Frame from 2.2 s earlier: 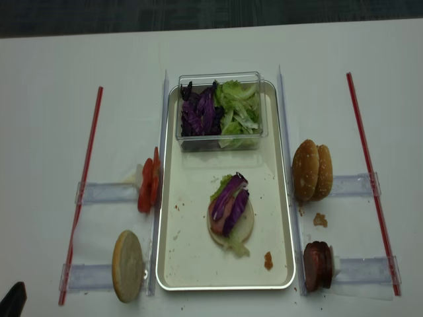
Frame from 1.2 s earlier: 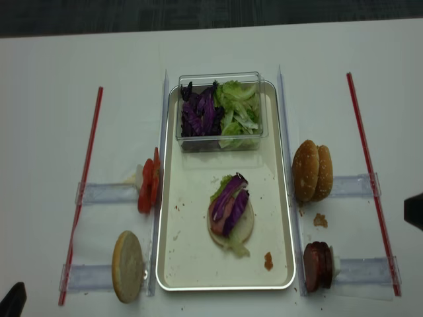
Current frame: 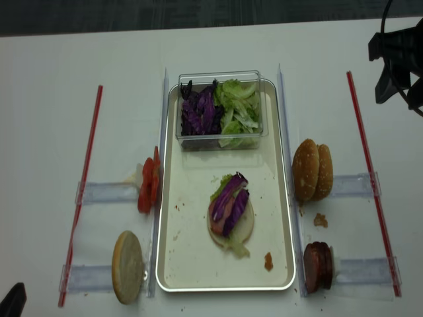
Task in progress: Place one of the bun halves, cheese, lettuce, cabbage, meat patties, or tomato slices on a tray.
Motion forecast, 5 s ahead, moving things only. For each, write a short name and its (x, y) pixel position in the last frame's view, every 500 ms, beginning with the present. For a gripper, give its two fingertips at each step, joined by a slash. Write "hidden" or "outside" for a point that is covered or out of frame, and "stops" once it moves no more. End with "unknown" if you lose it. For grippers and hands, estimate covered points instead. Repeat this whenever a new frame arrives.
right gripper: (378, 102)/(410, 108) (337, 123)/(367, 126) (305, 140)/(334, 142) (301, 148)/(330, 149) (298, 155)/(326, 157) (295, 159)/(322, 163) (291, 157)/(319, 160) (287, 158)/(316, 161) (285, 166)/(315, 166) (295, 168)/(311, 168) (295, 168)/(310, 168)

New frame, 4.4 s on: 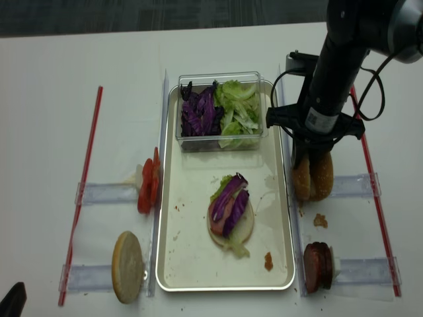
sesame top bun: (302, 172) (302, 172) (302, 169) (294, 157) (282, 151) (268, 149) (251, 154) (230, 168) (220, 181) (222, 187) (224, 193)
top bun with torn crust: (321, 173) (321, 173) (323, 177) (319, 188) (321, 202) stops
right gripper: (295, 168)/(311, 168) (295, 168)/(311, 168) (294, 165)/(309, 164) (287, 153)/(301, 153) (276, 147)/(289, 148) (262, 145)/(275, 147) (248, 149)/(260, 154) (228, 163)/(240, 169) (220, 175)/(232, 182) (222, 181)/(234, 188) (224, 187)/(235, 195)

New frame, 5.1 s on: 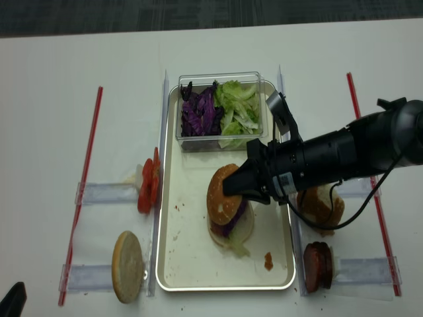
sesame top bun: (225, 194) (226, 195) (227, 201) (228, 203) (229, 205) (229, 206) (229, 207) (229, 207) (229, 205) (231, 207) (234, 208)
right gripper: (224, 188)/(235, 195) (225, 189)/(237, 196) (227, 193)/(238, 201) (225, 194)/(240, 206) (224, 194)/(242, 211) (225, 198)/(243, 215) (226, 200)/(244, 217) (230, 203)/(248, 219) (234, 197)/(252, 211) (241, 186)/(260, 197) (253, 163)/(276, 170)

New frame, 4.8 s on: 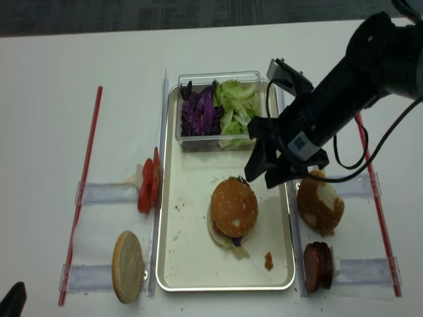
right gripper: (247, 177)/(268, 185) (268, 134)/(292, 137) (293, 101)/(319, 99) (321, 100)/(348, 100) (349, 99)/(377, 100) (369, 99)/(397, 101) outside outside outside outside outside

